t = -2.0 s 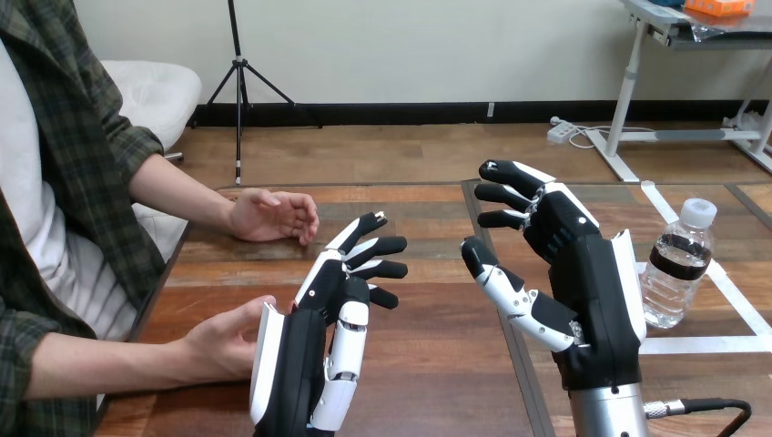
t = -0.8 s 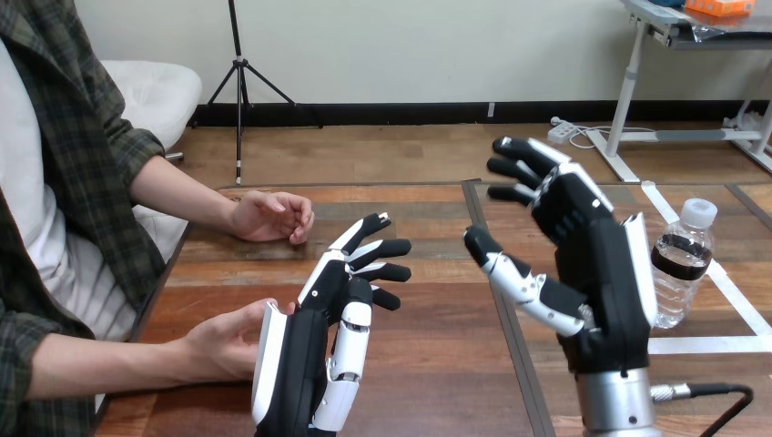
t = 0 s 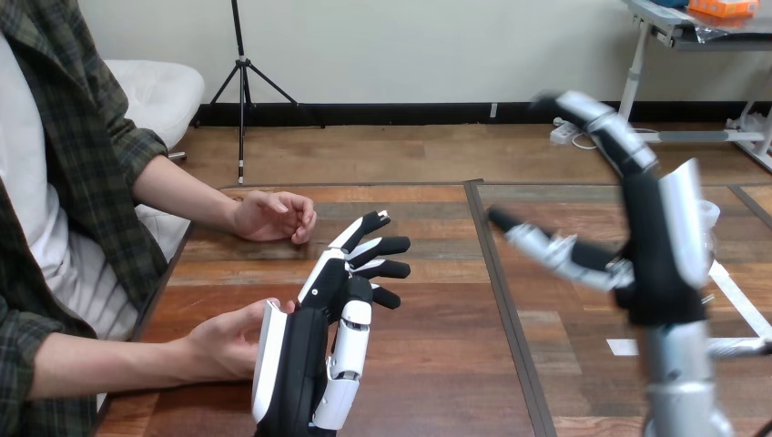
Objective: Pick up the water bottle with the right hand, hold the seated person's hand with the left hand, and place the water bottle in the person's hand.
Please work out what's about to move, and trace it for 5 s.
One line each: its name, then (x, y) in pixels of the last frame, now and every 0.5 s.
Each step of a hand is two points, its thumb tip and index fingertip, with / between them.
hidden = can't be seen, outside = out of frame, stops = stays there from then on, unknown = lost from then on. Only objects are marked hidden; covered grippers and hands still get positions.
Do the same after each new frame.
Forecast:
right robot hand: (493, 214)/(539, 104) (538, 183)/(601, 74) (558, 182)/(615, 81) (577, 187)/(628, 92) (596, 192)/(641, 104) (601, 199)/(641, 111) (607, 207)/(641, 119) (611, 220)/(639, 132) (611, 239)/(635, 151) (610, 247)/(635, 162) (613, 252)/(637, 167)
human hand (farther from the camera) on the right: (288, 210)/(312, 221) (283, 211)/(309, 223) (282, 212)/(308, 223) (282, 213)/(308, 224) (282, 214)/(308, 225) (250, 145)/(275, 158) (218, 77)/(243, 91) (199, 36)/(223, 51) outside outside outside

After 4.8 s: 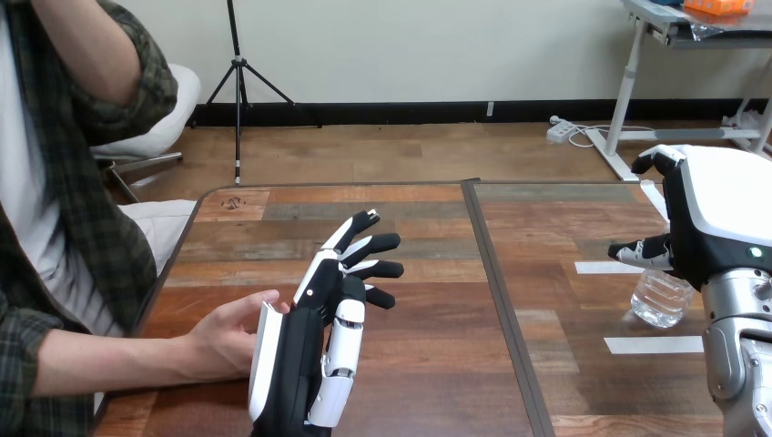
right robot hand: (612, 251)/(636, 167) (614, 254)/(638, 168) (609, 258)/(633, 175) (600, 262)/(624, 182) (576, 260)/(599, 186) (552, 258)/(574, 190) (533, 263)/(554, 198) (523, 273)/(542, 209) (518, 271)/(537, 205) (523, 264)/(540, 192) (538, 259)/(552, 179)
human hand (farther from the camera) on the right: outside outside outside (221, 72)/(245, 71) (239, 118)/(267, 126) (257, 164)/(289, 180) (267, 192)/(303, 212) (267, 192)/(302, 212) (267, 192)/(302, 212) (247, 158)/(280, 176) (198, 73)/(225, 86)

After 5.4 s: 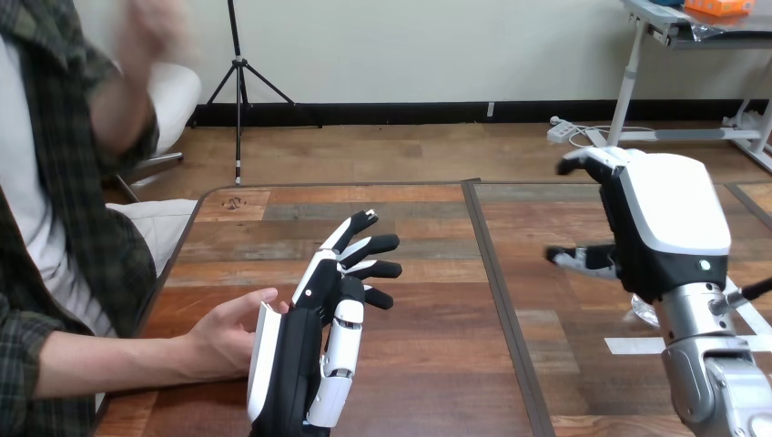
right robot hand: (550, 255)/(561, 168) (576, 269)/(587, 183) (589, 274)/(603, 189) (600, 274)/(615, 189) (605, 276)/(621, 192) (611, 276)/(627, 195) (617, 276)/(633, 197) (622, 274)/(639, 196) (624, 278)/(642, 201) stops
human hand (farther from the camera) on the right: (158, 5)/(181, 14) outside outside outside outside outside outside (140, 42)/(168, 50) (227, 124)/(262, 142) (258, 177)/(294, 194) (264, 210)/(290, 226)

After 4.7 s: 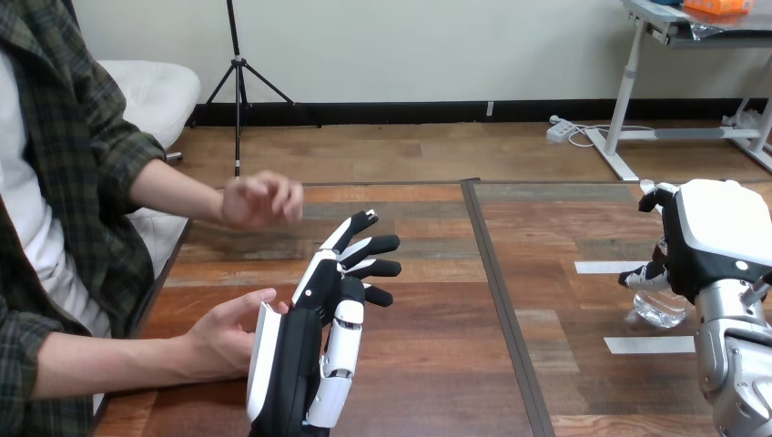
clear water bottle with black label: (675, 267) (678, 267) (680, 266) (674, 264) (668, 265) (659, 268) (635, 269) (603, 271) (569, 274) (540, 278) (531, 286)
right robot hand: (622, 279)/(643, 205) (621, 276)/(643, 203) (624, 270)/(647, 197) (618, 261)/(643, 190) (612, 255)/(639, 185) (602, 252)/(629, 185) (578, 253)/(602, 185) (542, 259)/(561, 188) (505, 267)/(517, 193) (470, 276)/(477, 199) (448, 285)/(452, 208)
human hand (farther from the camera) on the right: (263, 191)/(298, 205) (264, 223)/(285, 239) (264, 228)/(282, 243) (266, 231)/(282, 245) (267, 234)/(281, 247) (269, 236)/(281, 248) (271, 240)/(281, 249) (273, 242)/(281, 250) stops

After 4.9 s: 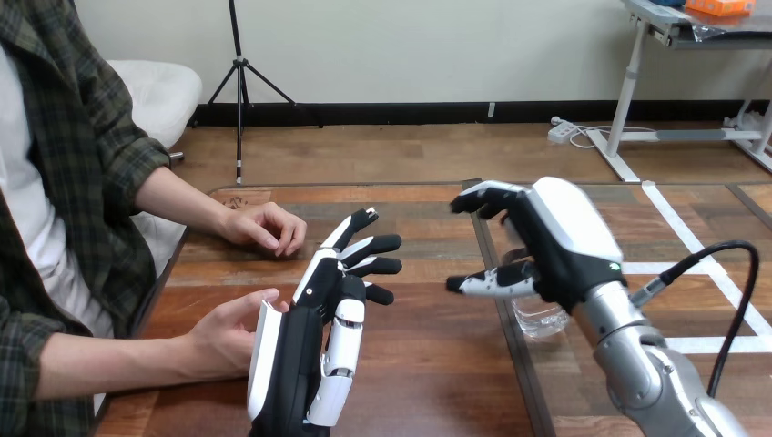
clear water bottle with black label: (531, 285) (531, 291) (569, 300) (600, 301) (608, 301) stops
right robot hand: (450, 284)/(455, 206) (442, 292)/(443, 214) (455, 318)/(457, 242) (464, 328)/(465, 253) (467, 325)/(470, 250) (467, 317)/(472, 241) (458, 314)/(462, 229) (474, 315)/(472, 223) (507, 317)/(499, 220) (541, 318)/(525, 218) (556, 324)/(538, 224)

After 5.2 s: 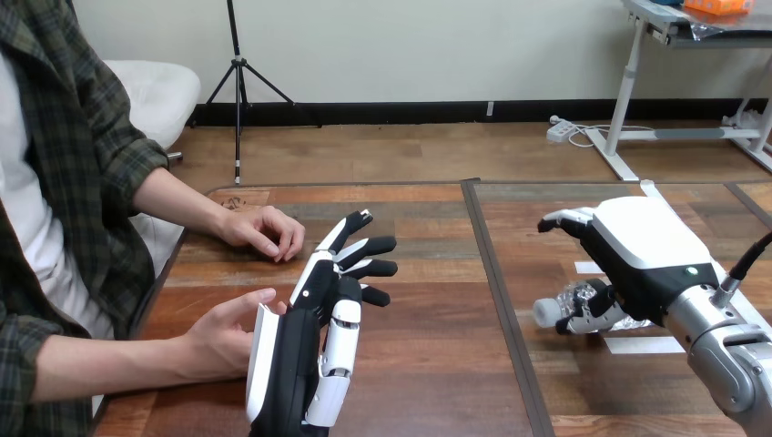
right robot hand: (560, 327)/(542, 227) (569, 342)/(548, 244) (579, 348)/(553, 258) (594, 350)/(563, 266) (607, 353)/(578, 272) (621, 352)/(595, 272) (631, 348)/(609, 270) (634, 345)/(615, 269) (623, 339)/(605, 268) (603, 332)/(585, 266) (585, 326)/(570, 261)

